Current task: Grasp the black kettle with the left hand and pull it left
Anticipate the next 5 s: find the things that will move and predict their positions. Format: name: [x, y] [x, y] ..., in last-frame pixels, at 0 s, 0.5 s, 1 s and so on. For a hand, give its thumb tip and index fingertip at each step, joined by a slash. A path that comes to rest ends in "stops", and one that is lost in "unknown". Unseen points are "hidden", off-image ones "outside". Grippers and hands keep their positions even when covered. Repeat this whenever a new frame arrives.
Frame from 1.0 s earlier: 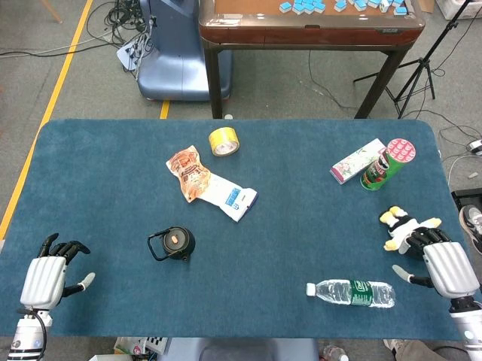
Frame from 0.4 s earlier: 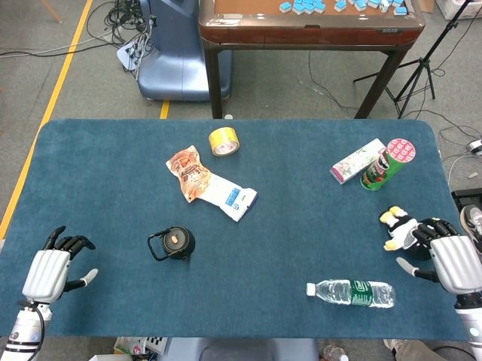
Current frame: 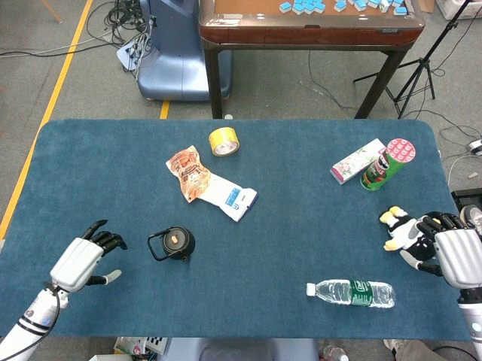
black kettle: [175, 243] [175, 243] [175, 243] [178, 246] [182, 249] stops
left robot hand: [120, 272]/[127, 248] [145, 273]/[149, 243] [152, 259]/[150, 232] [161, 264]/[157, 239] [162, 270]/[159, 241] [164, 282]/[161, 248] [177, 287]/[172, 253] [180, 290]/[177, 260] [182, 293]/[180, 264] stops
right robot hand: [401, 251]/[416, 226] [401, 253]/[416, 228] [403, 255]/[419, 229] [407, 257]/[424, 231] [408, 258]/[424, 232] [408, 259]/[423, 235] [413, 261]/[423, 247] [415, 262]/[425, 249] [416, 263]/[426, 250] stops

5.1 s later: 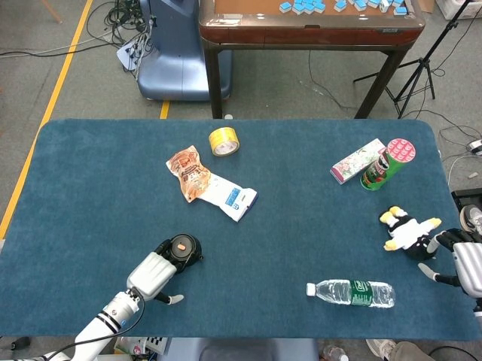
black kettle: [182, 251] [182, 252] [181, 253] [181, 255] [176, 256] [156, 262] [146, 253] [141, 250] [139, 249] stops
left robot hand: [184, 296]/[181, 268] [186, 296]/[181, 269] [186, 293]/[179, 267] [190, 287]/[177, 265] [191, 278]/[170, 261] [179, 262]/[154, 256] [164, 253]/[139, 246] [156, 241]/[133, 241] [152, 238]/[131, 240] stops

